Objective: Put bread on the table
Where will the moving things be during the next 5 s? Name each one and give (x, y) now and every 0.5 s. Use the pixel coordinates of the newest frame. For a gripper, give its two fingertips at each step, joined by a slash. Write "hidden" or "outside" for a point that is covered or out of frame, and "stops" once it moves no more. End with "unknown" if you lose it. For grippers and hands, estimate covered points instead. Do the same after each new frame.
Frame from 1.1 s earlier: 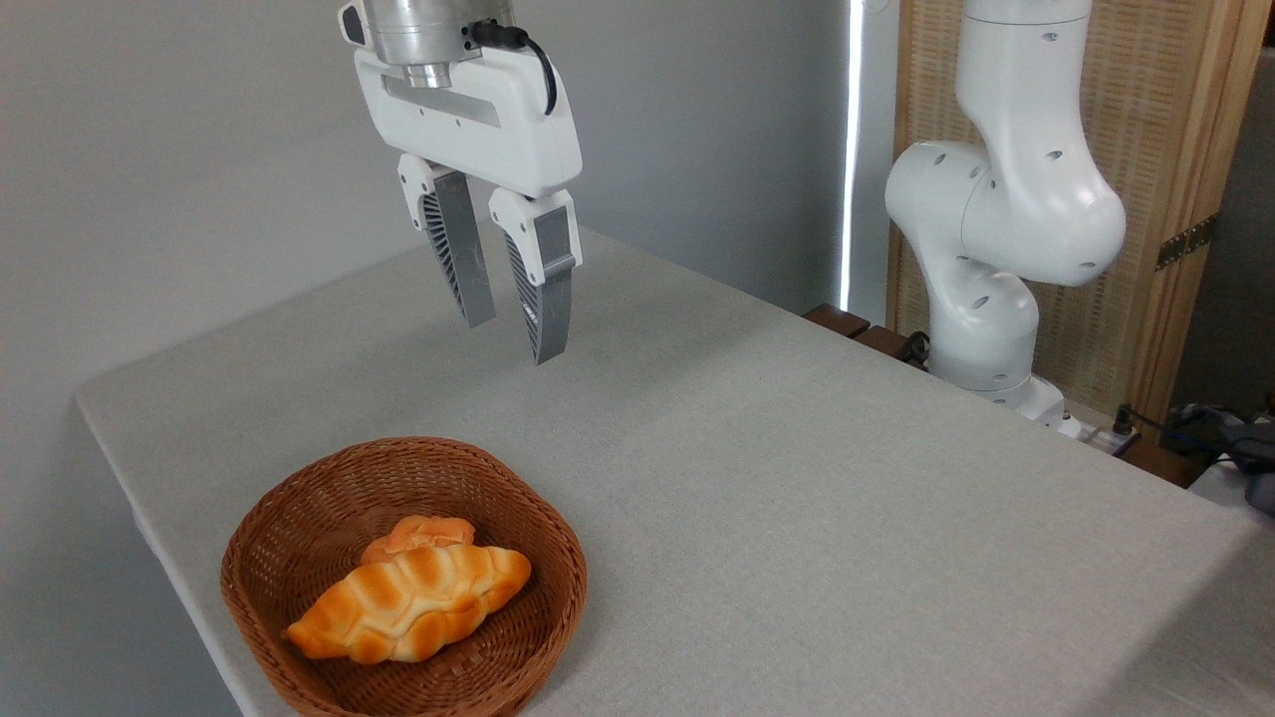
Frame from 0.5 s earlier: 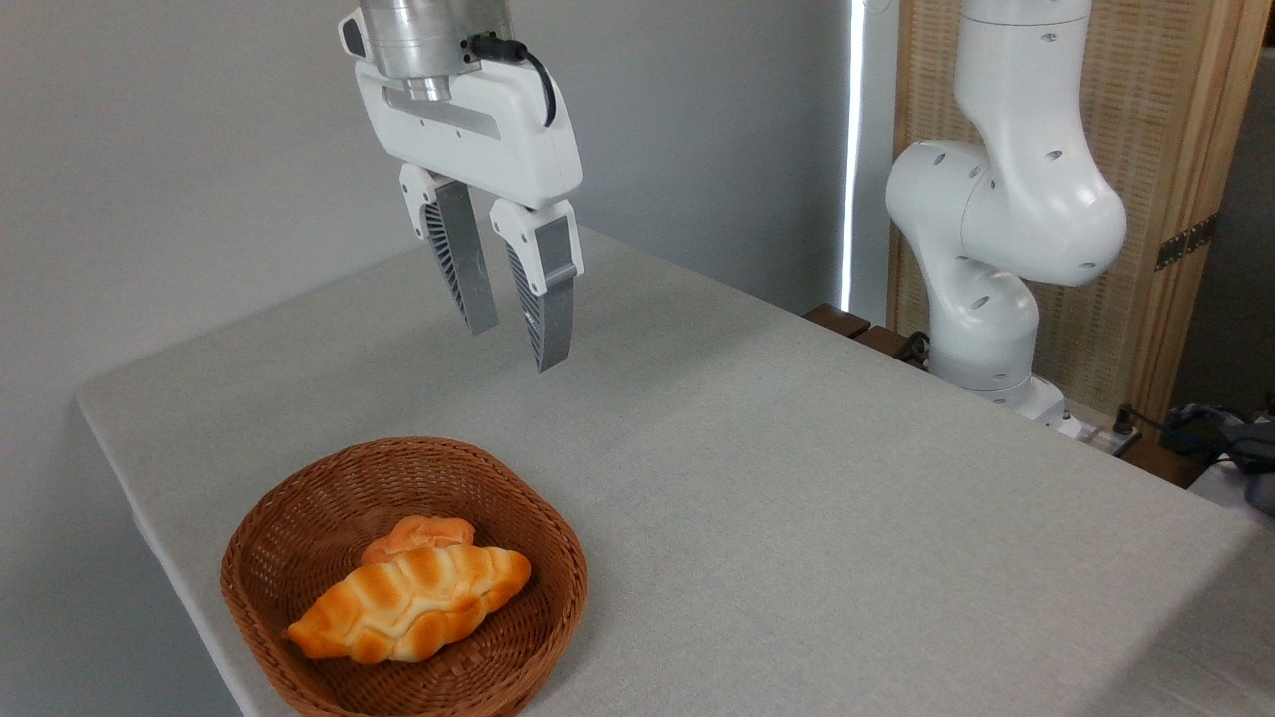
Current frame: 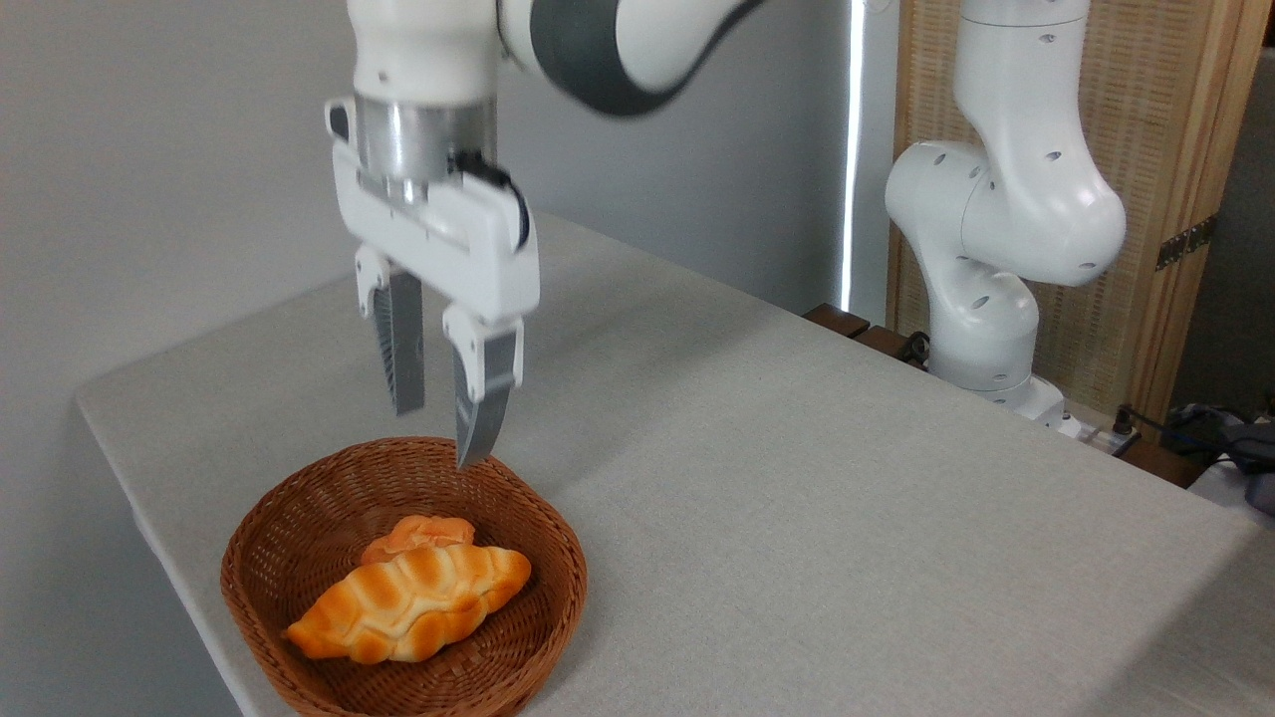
long braided bread loaf: (408, 601) (407, 604) (406, 605) (404, 605) (402, 596) (448, 506) (517, 385) (563, 380) (634, 432) (647, 444) (647, 444)
robot gripper: (408, 410)/(470, 464) (402, 497)/(468, 554) (396, 576)/(466, 636) (399, 579)/(455, 629) (396, 566)/(445, 610) (441, 478)/(485, 518) (507, 360)/(546, 395) (550, 356)/(589, 390) (548, 356)/(604, 399) (505, 334)/(566, 378) (446, 309)/(514, 354)

